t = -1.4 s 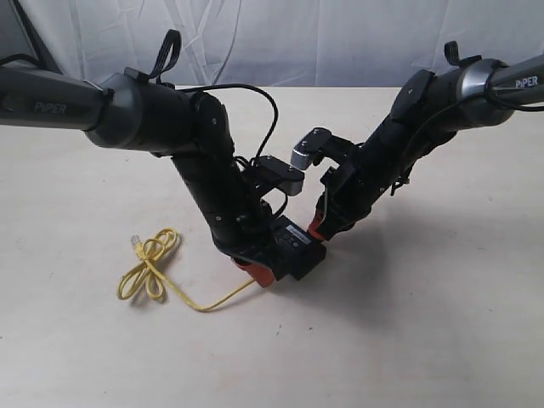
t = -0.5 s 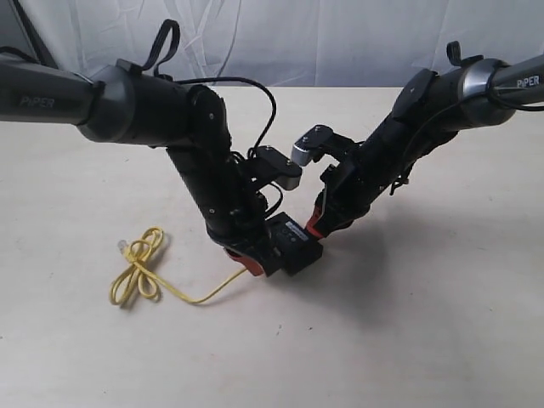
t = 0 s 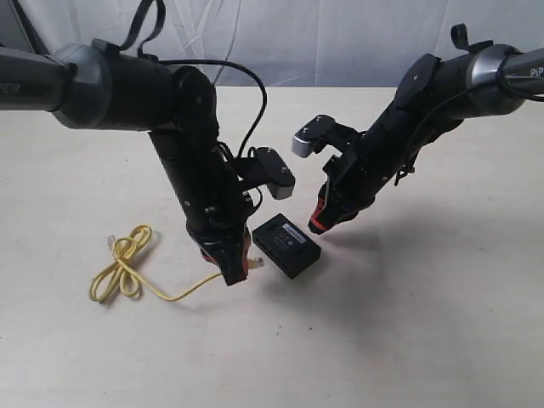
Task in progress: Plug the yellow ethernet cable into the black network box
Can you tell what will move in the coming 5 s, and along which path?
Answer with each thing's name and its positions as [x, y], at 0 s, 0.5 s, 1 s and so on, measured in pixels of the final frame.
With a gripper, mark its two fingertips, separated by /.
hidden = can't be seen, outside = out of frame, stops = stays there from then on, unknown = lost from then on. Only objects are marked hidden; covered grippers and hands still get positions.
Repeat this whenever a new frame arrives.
yellow ethernet cable: [144, 270] [174, 238] [203, 206] [218, 179] [219, 165] [225, 167] [271, 174] [343, 217] [337, 217] [347, 217] [325, 224]
robot's left gripper: [240, 274]/[242, 282] [267, 248]/[264, 258] [269, 169]/[267, 179] [239, 70]/[240, 76] [234, 58]/[237, 61] [238, 46]/[240, 48] [228, 62]/[242, 65] [258, 85]/[300, 90] [275, 68]/[330, 71] [299, 73]/[330, 73] [326, 88]/[329, 88]
robot's right gripper: [313, 230]/[313, 230] [342, 191]/[342, 191] [339, 173]/[339, 173] [277, 147]/[277, 147] [221, 162]/[245, 130] [206, 150]/[225, 126] [260, 143]/[262, 141] [323, 189]/[325, 187] [319, 186]/[321, 184] [326, 187]/[328, 185] [310, 185]/[312, 184]

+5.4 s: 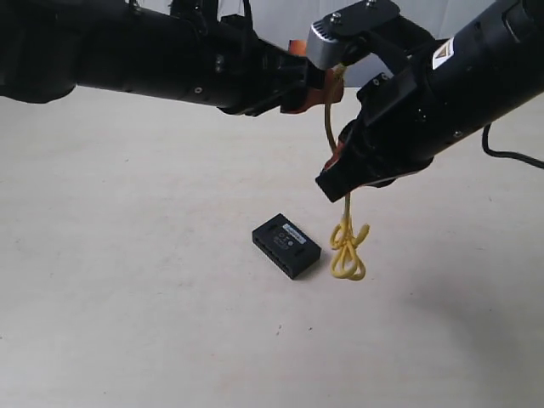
yellow ethernet cable: [345, 217] [349, 221] [333, 219] [320, 217] [267, 209] [187, 225] [152, 266] [155, 287] [162, 300] [166, 303] [167, 302]
robot's left gripper: [291, 87]/[347, 86] [267, 98]/[315, 94] [280, 88]/[332, 77] [306, 85]/[313, 84] [264, 79]/[270, 77] [179, 79]/[182, 77] [165, 160]/[169, 160] [186, 204]/[189, 203] [166, 204]/[169, 203] [183, 216]/[186, 215] [143, 201]/[168, 198]
robot's right gripper: [322, 185]/[324, 183] [346, 186]/[348, 184] [318, 189]/[320, 187] [304, 179]/[306, 178] [276, 173]/[330, 143] [346, 168]/[385, 139] [403, 212]/[403, 211] [365, 229]/[365, 229] stops

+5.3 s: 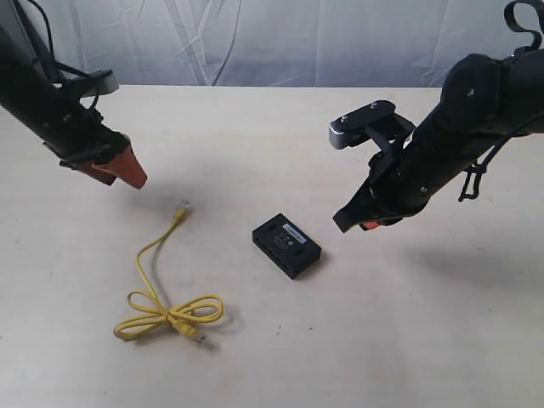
yellow ethernet cable: [167, 302] [167, 302] [167, 302] [165, 301] [155, 297] [146, 293] [136, 297] [132, 331] [144, 353] [154, 351] [159, 349]
robot's left gripper: [118, 184]/[145, 187] [140, 186]/[170, 203] [157, 177]/[190, 194] [156, 196]/[187, 216] [168, 215]/[198, 235] [179, 233]/[183, 236] [163, 220]/[164, 221] [198, 257]/[199, 258] [222, 281]/[223, 283] [235, 279]/[236, 281] [237, 270]/[238, 272]
robot's right gripper: [361, 224]/[361, 224] [357, 194]/[357, 194] [344, 193]/[344, 193] [334, 198]/[334, 198] [332, 197]/[332, 197] [332, 200]/[332, 200] [332, 200]/[332, 200] [326, 209]/[326, 209] [315, 228]/[315, 228] [309, 236]/[309, 236] [309, 237]/[309, 237]

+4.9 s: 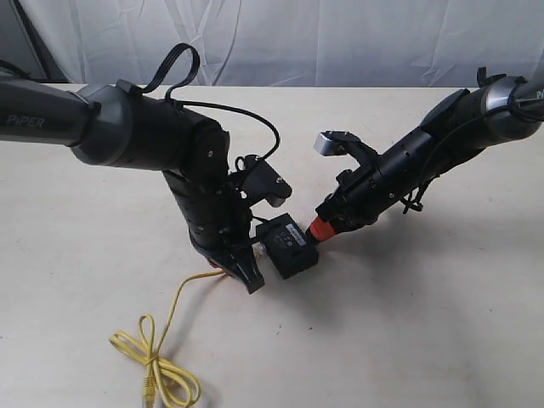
robot's left gripper: [235, 272]/[236, 274] [234, 272]/[234, 273] [233, 272]/[234, 273] [220, 264]/[235, 296] [232, 259]/[249, 292] [237, 258]/[251, 286] [242, 272]/[246, 279] [243, 273]/[248, 280] [245, 273]/[249, 280] [246, 267]/[251, 274] [246, 265]/[251, 272]
robot's right gripper: [309, 237]/[309, 237] [311, 232]/[311, 232] [303, 225]/[303, 225] [304, 228]/[304, 228] [305, 229]/[305, 229] [305, 230]/[305, 230] [305, 226]/[305, 226] [300, 223]/[300, 223] [293, 224]/[293, 224] [301, 232]/[301, 232] [300, 232]/[300, 232]

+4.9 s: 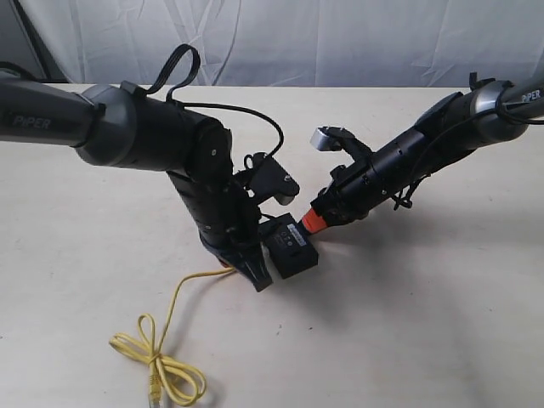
yellow ethernet cable: [162, 347] [164, 345] [165, 343] [166, 342] [165, 345] [165, 348] [167, 350] [168, 350] [172, 341] [174, 340] [177, 337]
robot's left gripper: [247, 266]/[251, 273] [247, 262]/[251, 269] [243, 264]/[248, 271] [248, 260]/[253, 267] [249, 261]/[254, 268] [249, 270]/[254, 277] [255, 268]/[260, 274] [256, 268]/[260, 274] [256, 260]/[261, 267] [256, 263]/[260, 269] [259, 257]/[264, 264]

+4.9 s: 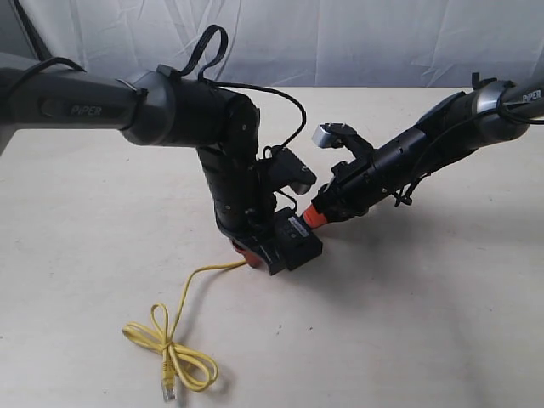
yellow ethernet cable: [177, 337] [176, 337] [184, 326] [191, 316] stops
black network box: [292, 238] [292, 237] [298, 227] [303, 218] [304, 225] stops
robot's left gripper: [259, 257]/[263, 263] [259, 256]/[264, 263] [256, 252]/[261, 258] [270, 236]/[275, 242] [272, 246]/[277, 252] [248, 200]/[280, 237] [148, 141]/[148, 141] [78, 124]/[78, 125] [10, 121]/[10, 121] outside outside
robot's right gripper: [297, 227]/[297, 227] [297, 227]/[297, 227] [299, 226]/[299, 226] [335, 195]/[335, 195] [366, 177]/[366, 177] [377, 176]/[377, 176] [477, 133]/[477, 133] outside outside outside outside

